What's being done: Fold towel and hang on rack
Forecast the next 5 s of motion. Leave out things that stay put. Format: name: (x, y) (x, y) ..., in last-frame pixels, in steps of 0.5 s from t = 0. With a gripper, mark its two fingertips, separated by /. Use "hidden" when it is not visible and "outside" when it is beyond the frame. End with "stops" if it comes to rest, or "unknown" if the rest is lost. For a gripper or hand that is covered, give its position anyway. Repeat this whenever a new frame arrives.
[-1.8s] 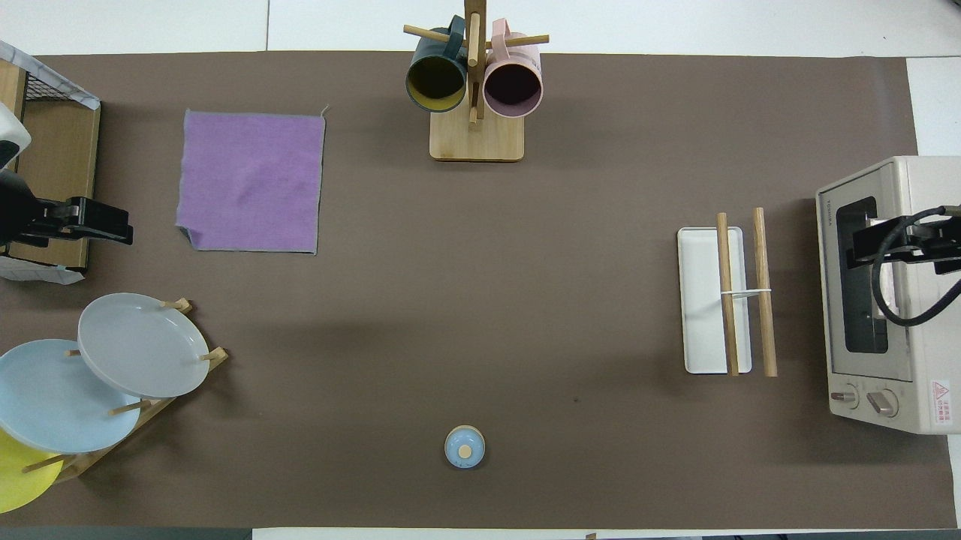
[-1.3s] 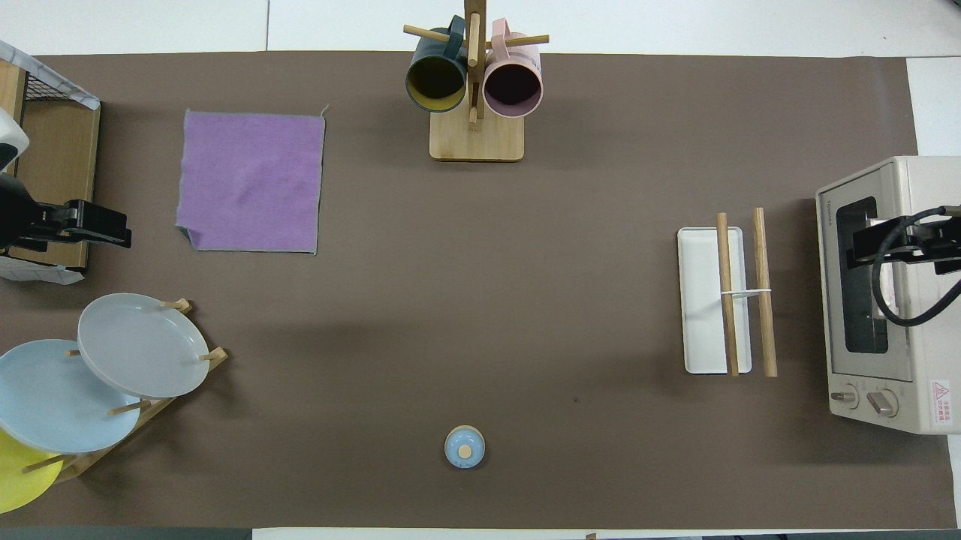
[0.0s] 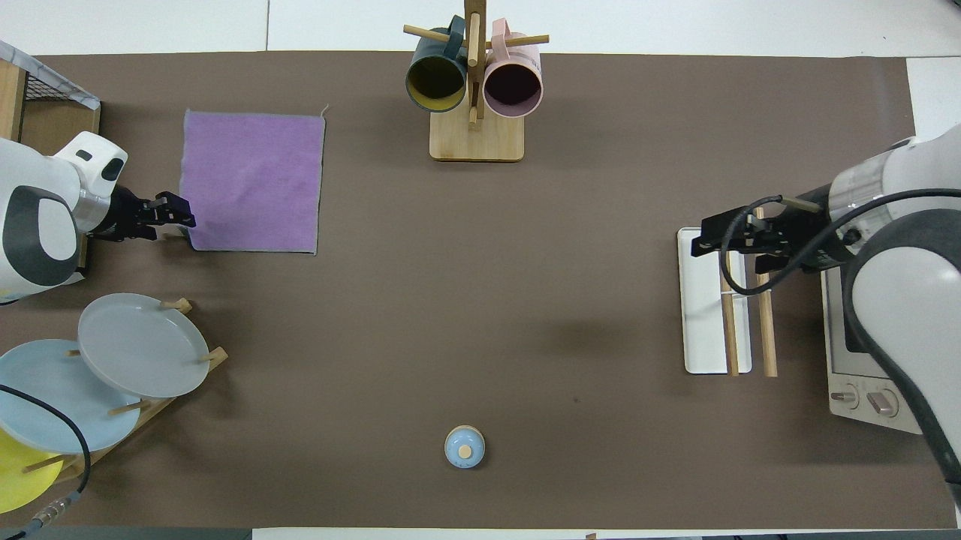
purple and grey towel: (252, 181) (252, 181) (252, 181) (252, 181) (273, 185) (293, 189) stops
robot's left gripper: (188, 219)/(152, 231) (188, 221)/(160, 231) (179, 227)/(178, 228) (177, 225)/(176, 226) (219, 199)/(218, 198) (322, 237)/(321, 237) (315, 231)/(300, 232) (280, 219)/(230, 226) (295, 233)/(254, 239) (288, 234)/(266, 237) (272, 233)/(271, 233)
robot's right gripper: (742, 264)/(684, 247) (631, 264)/(587, 228) (594, 270)/(554, 229) (571, 273)/(536, 228) (551, 271)/(521, 222) (549, 271)/(519, 222) (539, 271)/(509, 221) (535, 274)/(504, 224) stops

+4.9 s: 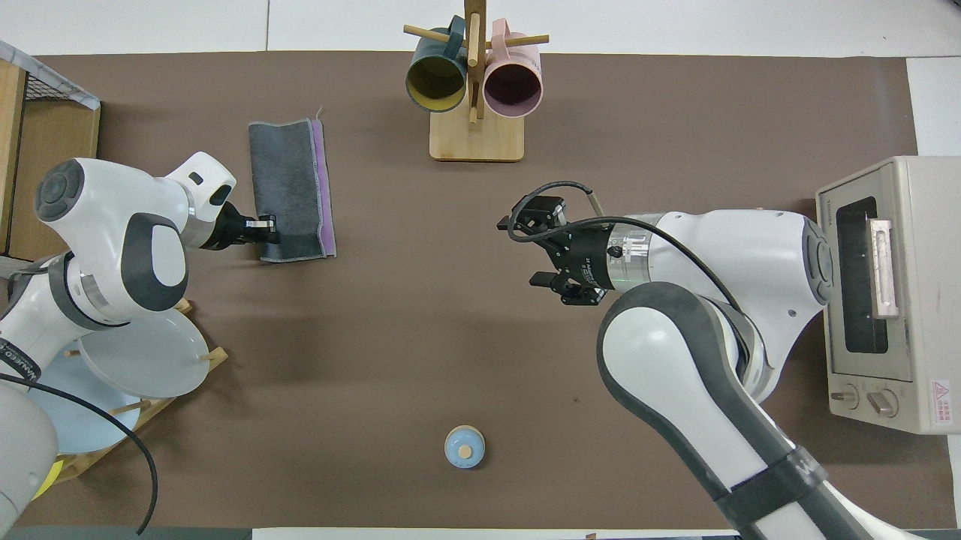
purple and grey towel: (291, 191) (282, 185) (290, 213) (339, 230) (370, 234) (390, 237) (396, 242) (395, 246) (394, 250) (444, 269) (601, 269)
robot's left gripper: (274, 234)/(273, 234) (260, 214)/(259, 214) (271, 200)/(270, 201) (328, 208)/(328, 209) (383, 213)/(383, 214) (390, 214)/(390, 216) (390, 214)/(390, 215) (390, 214)/(390, 215) (391, 209)/(393, 221) (355, 173)/(340, 241) (231, 184)/(184, 227)
robot's right gripper: (532, 275)/(502, 224) (532, 275)/(504, 223) (530, 276)/(505, 221) (480, 264)/(475, 198) (424, 279)/(428, 210) (414, 262)/(421, 193) (399, 246)/(404, 184) (393, 218)/(394, 206) (394, 217)/(394, 215) (442, 245)/(441, 244) (596, 250)/(595, 249)

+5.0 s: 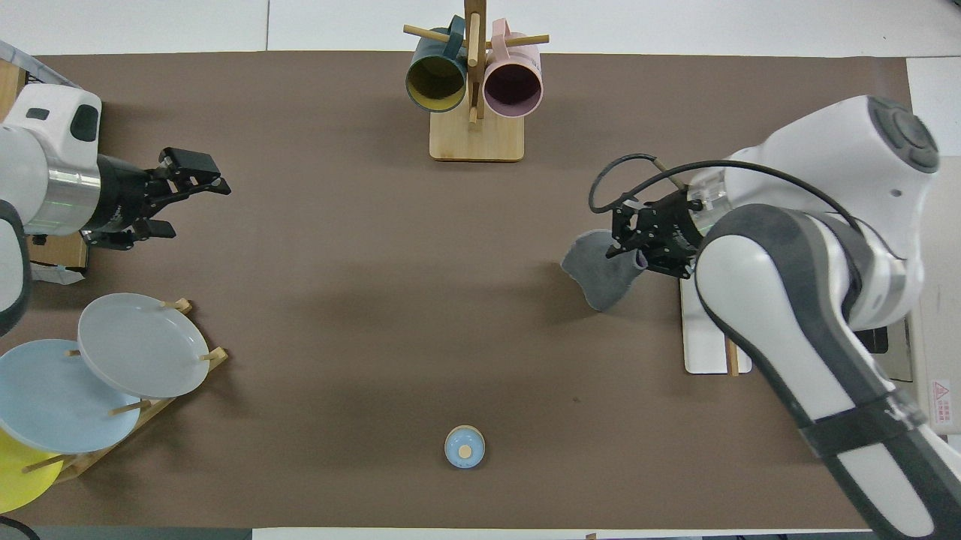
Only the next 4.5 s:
purple and grey towel: (604, 268) (690, 296) (754, 300) (762, 299) (733, 303) stops
robot's left gripper: (229, 184)/(181, 227) (165, 216)/(92, 225) (132, 229)/(55, 237) stops
robot's right gripper: (599, 251)/(597, 250) (760, 287)/(759, 286) (808, 295)/(807, 295) (820, 295)/(814, 294) (857, 291)/(803, 283) (907, 261)/(833, 255) (925, 263)/(843, 263) (928, 254)/(844, 253) (920, 241)/(838, 240) (913, 236)/(832, 235)

